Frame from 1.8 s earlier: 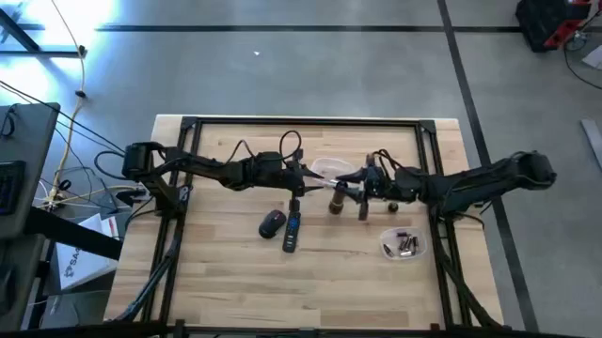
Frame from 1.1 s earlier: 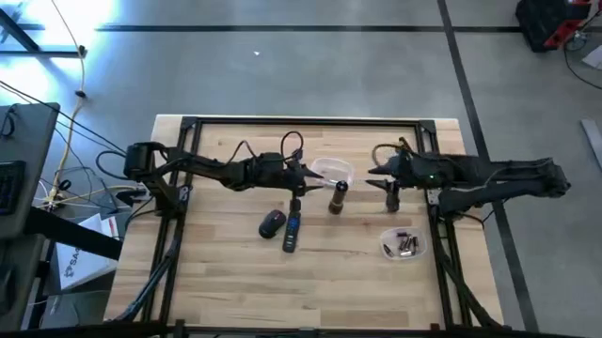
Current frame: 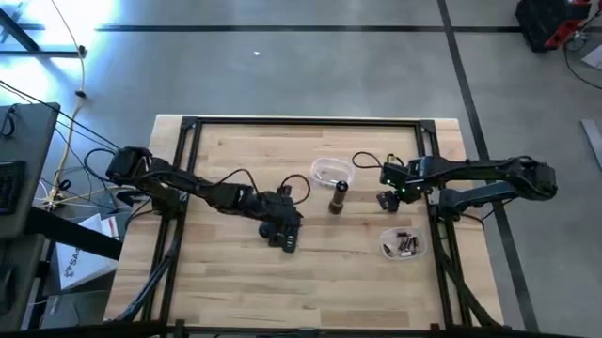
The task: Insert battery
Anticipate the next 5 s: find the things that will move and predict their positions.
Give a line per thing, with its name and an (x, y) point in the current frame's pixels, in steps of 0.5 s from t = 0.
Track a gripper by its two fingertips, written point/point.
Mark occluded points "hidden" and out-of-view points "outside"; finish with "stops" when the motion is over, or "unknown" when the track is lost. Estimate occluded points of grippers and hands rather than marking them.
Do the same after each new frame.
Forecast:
left gripper: (297, 224)/(303, 217) (288, 233)/(294, 223) (288, 233)/(294, 223) (288, 233)/(294, 223) (288, 233)/(294, 223) (288, 233)/(294, 223) (288, 233)/(294, 223) (295, 227)/(300, 218) (308, 218)/(310, 207) (320, 208)/(320, 196) (324, 201)/(323, 187)
right gripper: (396, 203)/(391, 194) (397, 206)/(392, 197) (396, 207)/(390, 199) (396, 209)/(391, 200) (397, 210)/(391, 201) (396, 210)/(391, 202) (395, 210)/(391, 203) (392, 205)/(386, 197) (381, 197)/(377, 190) (367, 191)/(365, 183) (349, 190)/(346, 182)

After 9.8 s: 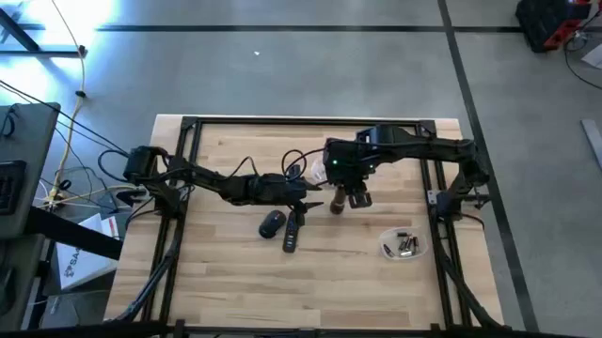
left gripper: (325, 203)/(323, 189) (325, 201)/(323, 187) (326, 198)/(324, 184) (332, 197)/(330, 183) (346, 195)/(344, 181) (346, 197)/(344, 183) stops

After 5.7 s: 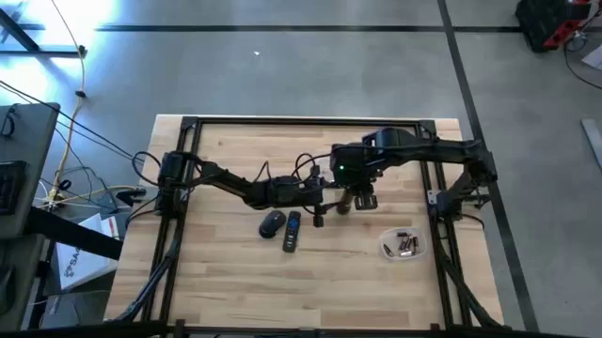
left gripper: (345, 202)/(344, 187) (345, 201)/(345, 186) (346, 201)/(345, 186) (346, 200)/(345, 185) (346, 199)/(345, 184) (349, 199)/(348, 185) (353, 201)/(353, 187) (355, 198)/(355, 188) (355, 194)/(355, 188) (355, 195)/(355, 188) (355, 199)/(355, 190)

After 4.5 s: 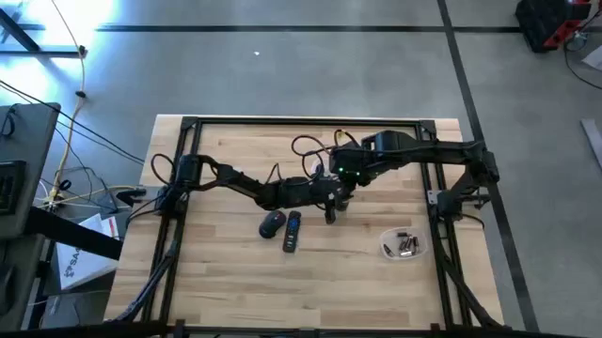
right gripper: (343, 188)/(353, 185) (343, 192)/(356, 187) (349, 192)/(352, 186) (354, 192)/(348, 184) stops

